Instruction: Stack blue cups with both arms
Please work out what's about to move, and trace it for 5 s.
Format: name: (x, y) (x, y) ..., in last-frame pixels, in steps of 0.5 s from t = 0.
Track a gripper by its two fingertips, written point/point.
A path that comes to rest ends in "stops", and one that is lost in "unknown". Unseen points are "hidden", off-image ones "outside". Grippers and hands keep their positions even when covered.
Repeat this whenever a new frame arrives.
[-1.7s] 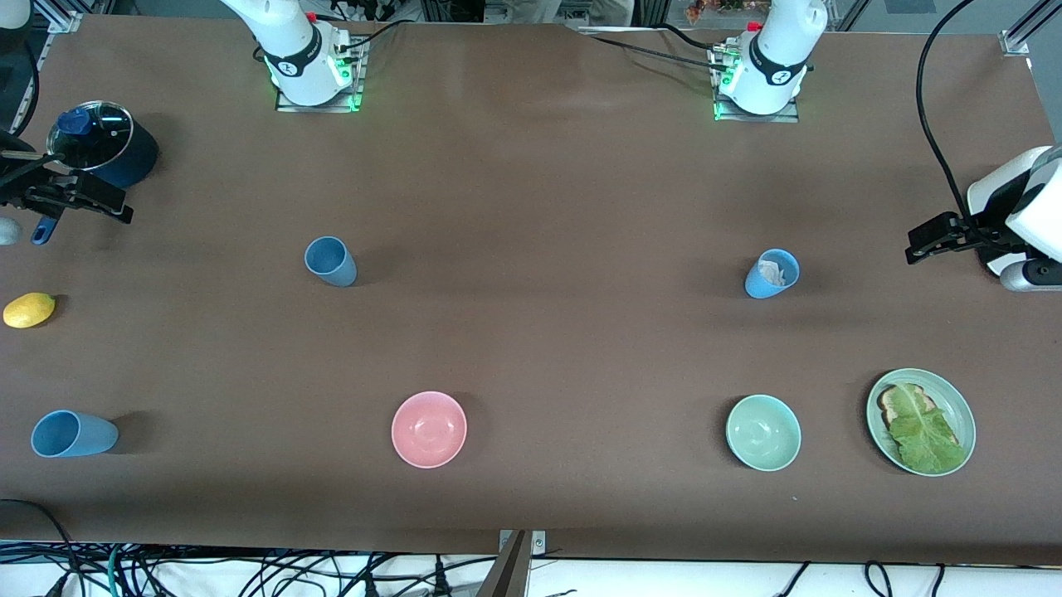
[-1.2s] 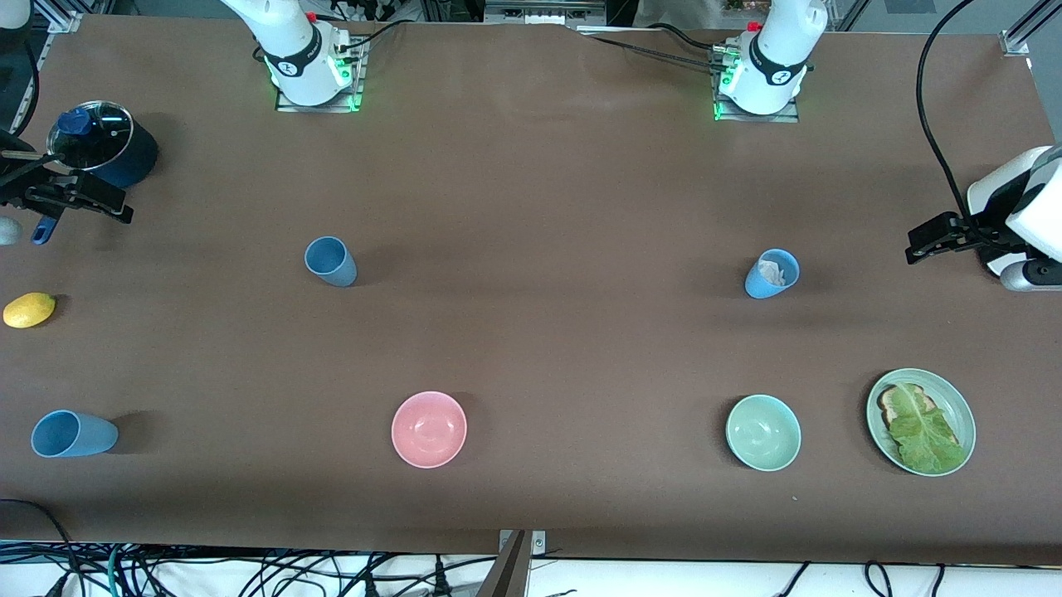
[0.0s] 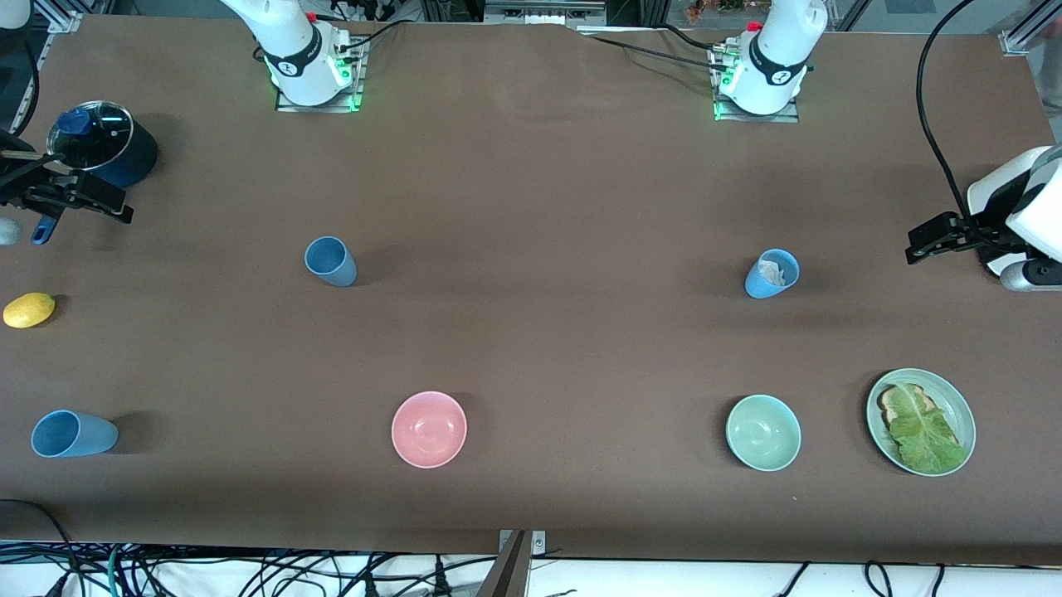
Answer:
robot's left gripper: (910, 257)/(978, 255) (910, 257)/(978, 255) (910, 257)/(977, 255) (910, 257)/(977, 255) (910, 260)/(978, 259) (884, 288)/(950, 288) (847, 298)/(905, 298) (814, 284)/(866, 285) (789, 256)/(839, 259) (792, 248)/(841, 250) (785, 253)/(832, 255)

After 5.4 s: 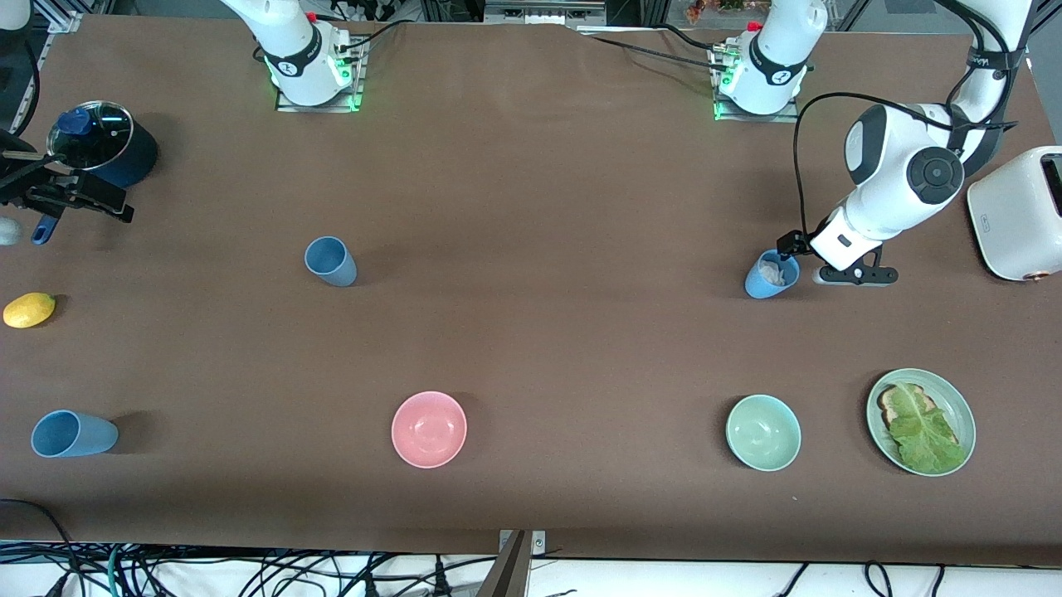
blue cup with white contents: (772, 274) (772, 274) (772, 274) (771, 274) (768, 273) (767, 272) (748, 270) (674, 257) (612, 241) (577, 249) (548, 256)
robot's left gripper: (784, 257)/(829, 258) (781, 265)/(825, 265) (775, 269)/(818, 269) (767, 270)/(800, 269) (775, 271)/(778, 271) (780, 278)/(783, 278) (767, 276)/(769, 276) (684, 254)/(687, 254) (621, 238)/(624, 237) (571, 242)/(574, 241) (555, 254)/(557, 253)
robot's right gripper: (64, 213)/(128, 217) (64, 213)/(128, 217) (64, 213)/(128, 217) (64, 213)/(128, 217) (95, 230)/(155, 234) (157, 260)/(212, 260) (243, 282)/(294, 286) (257, 265)/(304, 268) (268, 261)/(313, 263) (276, 255)/(321, 257) (281, 254)/(324, 256)

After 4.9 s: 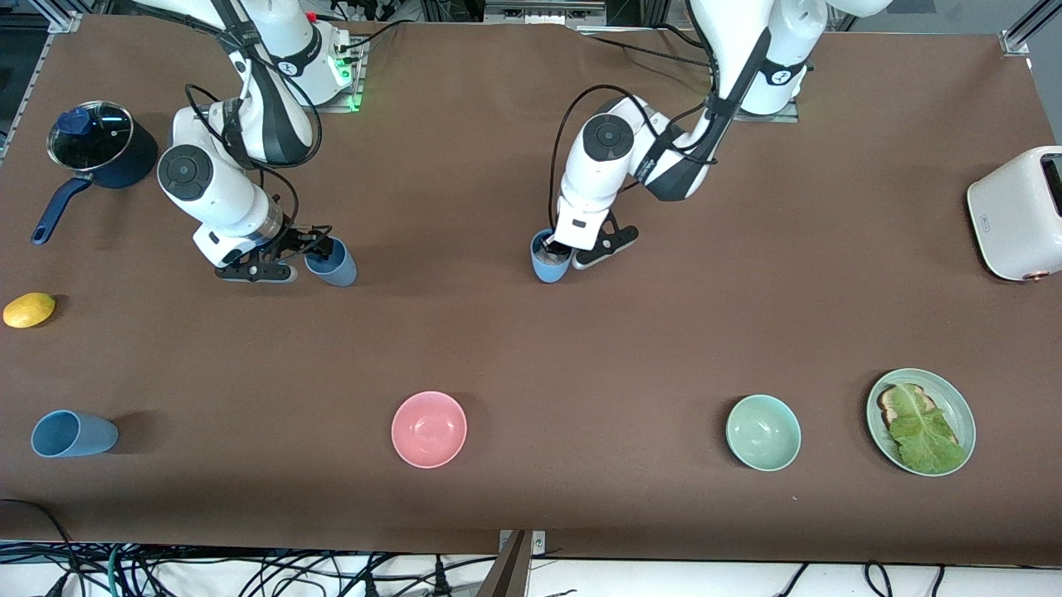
empty blue cup: (330, 260) (330, 260) (334, 260) (369, 258) (404, 256) (460, 244) (517, 238) (533, 247) (537, 253) stops
robot's left gripper: (562, 253)/(563, 252) (550, 256)/(552, 255) (545, 260)/(556, 254) (536, 265)/(569, 246) (559, 258)/(595, 235) (655, 268)/(700, 247) (769, 277)/(822, 266) (868, 283)/(924, 284) (898, 269)/(957, 277) (923, 244)/(987, 251) (921, 222)/(986, 230)
robot's right gripper: (279, 254)/(323, 256) (292, 256)/(320, 257) (313, 258)/(315, 258) (317, 254)/(320, 254) (379, 250)/(382, 251) (428, 234)/(430, 235) (494, 225)/(497, 226) (510, 234)/(513, 235) (515, 238)/(518, 239) (512, 238)/(522, 242) (491, 231)/(535, 247)

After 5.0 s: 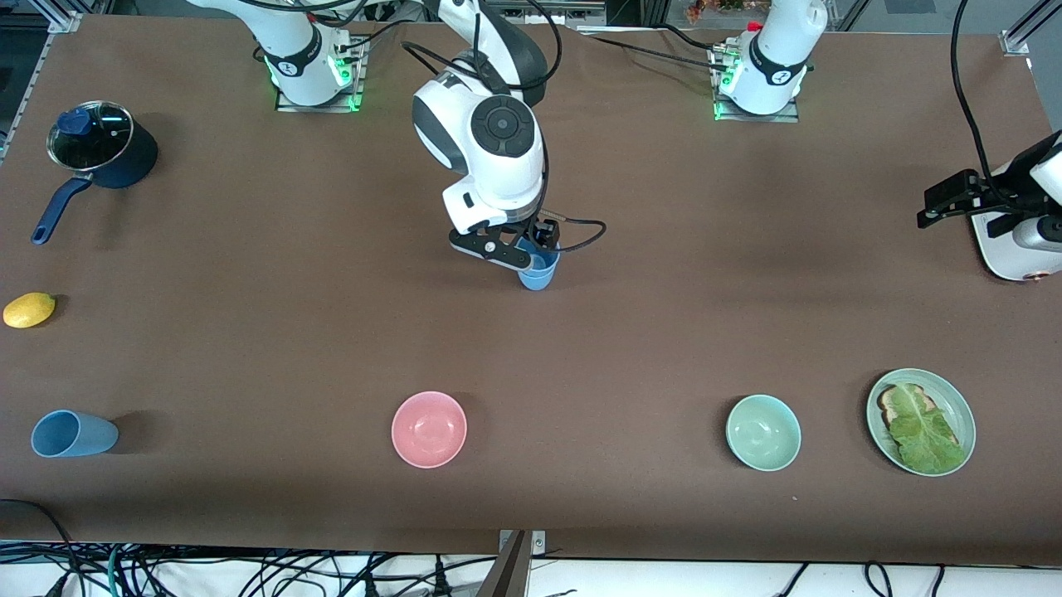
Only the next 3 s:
robot's left gripper: (921, 221)/(986, 229) (921, 203)/(986, 213) (920, 198)/(986, 208) (899, 200)/(964, 204) (899, 199)/(964, 204) (903, 199)/(969, 203) (906, 199)/(972, 202)
robot's right gripper: (489, 231)/(534, 247) (396, 254)/(449, 265) (300, 279)/(357, 286) (144, 268)/(204, 273) (75, 189)/(139, 192) (86, 193)/(148, 196) (88, 196)/(149, 199)

